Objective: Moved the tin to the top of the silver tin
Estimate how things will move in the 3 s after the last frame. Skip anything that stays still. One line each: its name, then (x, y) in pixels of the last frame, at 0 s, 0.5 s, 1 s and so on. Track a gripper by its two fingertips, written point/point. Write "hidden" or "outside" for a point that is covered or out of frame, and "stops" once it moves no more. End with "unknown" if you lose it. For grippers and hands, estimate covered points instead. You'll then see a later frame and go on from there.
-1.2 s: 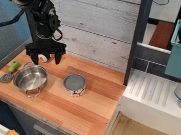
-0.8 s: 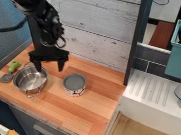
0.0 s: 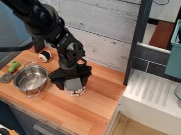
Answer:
mushroom tin with grey lid: (75, 85) (75, 84) (74, 82) (67, 75) (60, 68) (52, 62) (51, 62)
black robot gripper: (62, 90)/(84, 86) (67, 94)/(88, 92) (68, 94)/(88, 91) (62, 86)/(81, 82) (55, 79)/(72, 74) (49, 74)/(64, 68) (48, 75)/(64, 69)

